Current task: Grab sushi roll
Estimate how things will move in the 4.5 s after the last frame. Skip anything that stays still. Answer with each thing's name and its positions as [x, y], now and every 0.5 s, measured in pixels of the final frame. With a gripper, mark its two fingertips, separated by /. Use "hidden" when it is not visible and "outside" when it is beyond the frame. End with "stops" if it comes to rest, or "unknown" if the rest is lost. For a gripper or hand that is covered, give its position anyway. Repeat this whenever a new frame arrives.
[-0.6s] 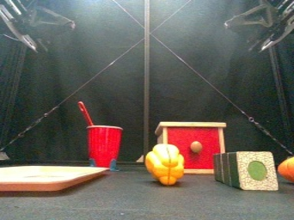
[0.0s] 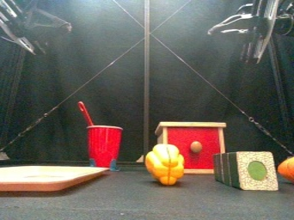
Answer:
robot's left gripper: [65, 26]/[65, 26] [63, 29]/[63, 29] [63, 30]/[63, 30] [63, 30]/[63, 30] [63, 31]/[63, 31] [63, 34]/[63, 34] [63, 34]/[63, 34] [63, 36]/[63, 36] stops
robot's right gripper: [214, 33]/[214, 33] [210, 44]/[210, 44] [219, 57]/[219, 57] [227, 57]/[227, 57] [234, 87]/[235, 87] [215, 105]/[242, 119] [212, 126]/[245, 138] [210, 140]/[245, 152] [213, 150]/[248, 160] [214, 152]/[246, 160]

